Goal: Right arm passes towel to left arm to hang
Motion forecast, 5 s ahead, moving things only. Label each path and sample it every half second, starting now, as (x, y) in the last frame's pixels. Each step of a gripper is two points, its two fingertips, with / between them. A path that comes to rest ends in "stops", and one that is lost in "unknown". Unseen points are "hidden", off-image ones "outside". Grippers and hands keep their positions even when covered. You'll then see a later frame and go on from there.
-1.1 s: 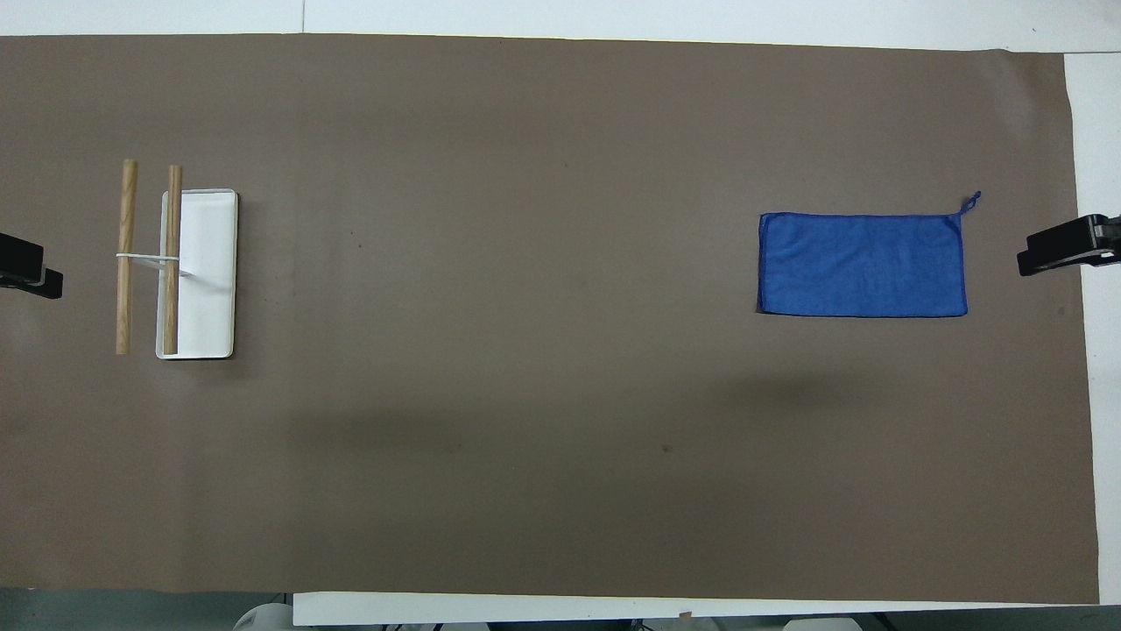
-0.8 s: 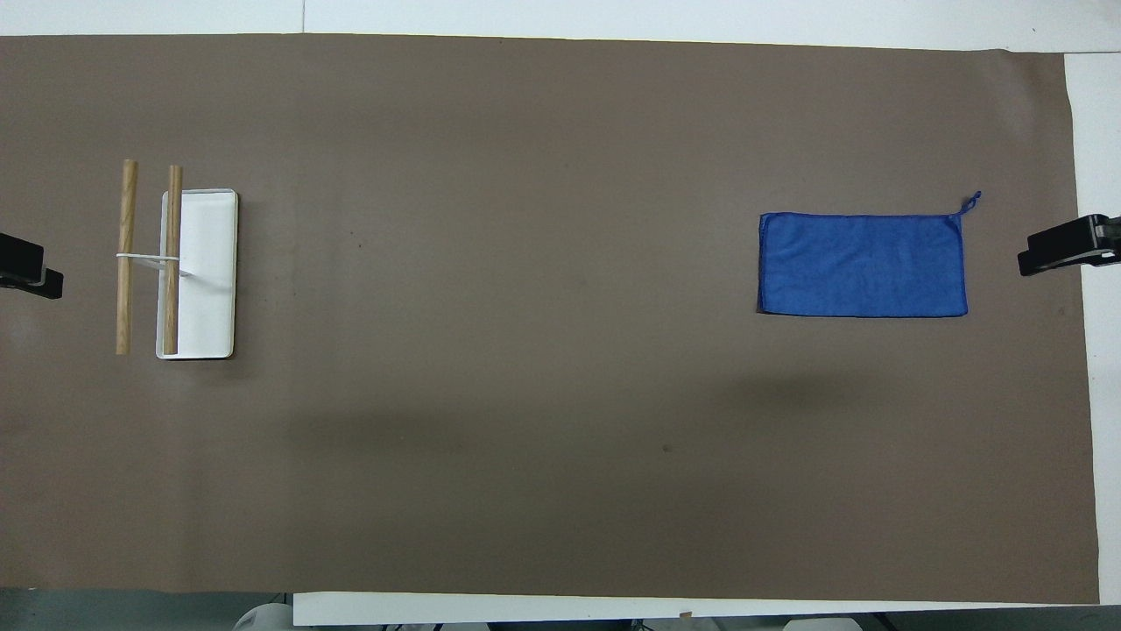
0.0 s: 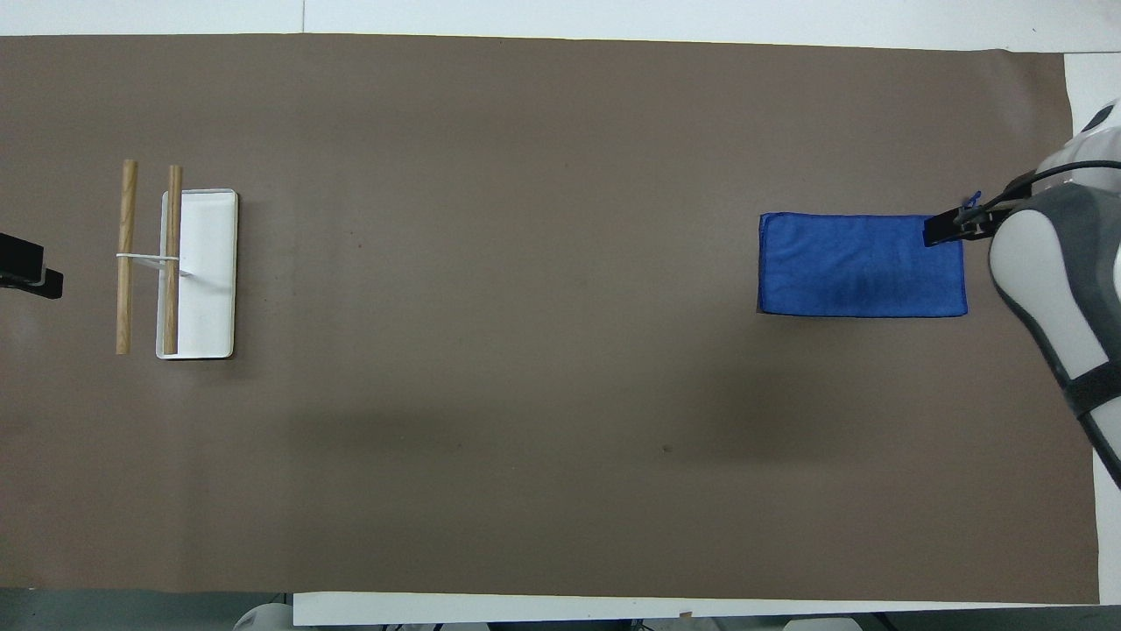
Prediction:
blue towel: (862, 265) (862, 265) (862, 265) (864, 265) (846, 271) (765, 292) (552, 303) (409, 296) (374, 299) stops
robot's left gripper: (48, 286)/outside (48, 286)/outside (48, 286)/outside (48, 286)/outside (48, 286)/outside (48, 286)/outside (49, 289)/outside (168, 249)/(111, 329) (256, 250)/(248, 339) (309, 264)/(315, 349) (330, 264)/(338, 307)
robot's right gripper: (1002, 231)/(931, 239) (932, 249)/(871, 258) (923, 259)/(865, 271) (900, 261)/(884, 264) (893, 272)/(889, 273) (782, 279)/(777, 278) (563, 276)/(559, 272) (437, 272)/(435, 266) (407, 282)/(406, 275) stops

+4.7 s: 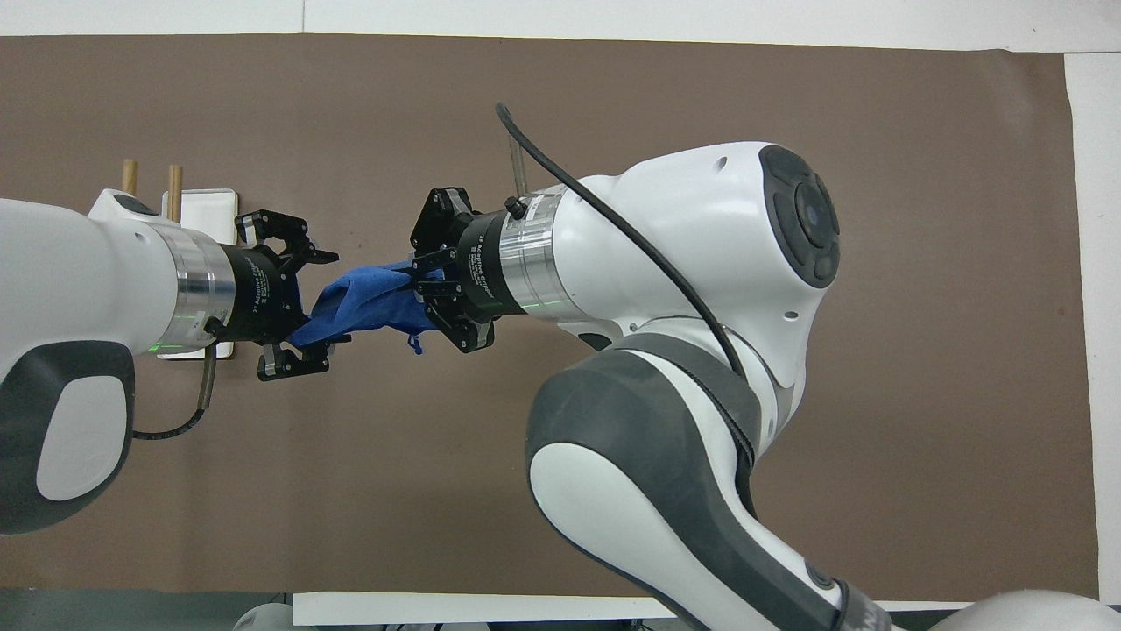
blue towel: (366, 303) (365, 301) (359, 294) (321, 264) (215, 259) (157, 251) (126, 246) (126, 251) (139, 258) (155, 256) (156, 256)
robot's left gripper: (324, 259)/(336, 337) (334, 277)/(336, 285) (334, 278)/(334, 280) (299, 247)/(300, 249) (176, 230)/(176, 232) (86, 217)/(86, 219) (15, 198)/(16, 200) (18, 228)/(18, 230) (47, 266)/(47, 271) outside (10, 187)/outside
robot's right gripper: (407, 282)/(405, 276) (406, 283)/(405, 276) (409, 294)/(403, 266) (487, 322)/(435, 247) (742, 255)/(662, 239) (1014, 222)/(926, 222) (1113, 239)/(1020, 244) (1111, 239)/(1017, 246) stops

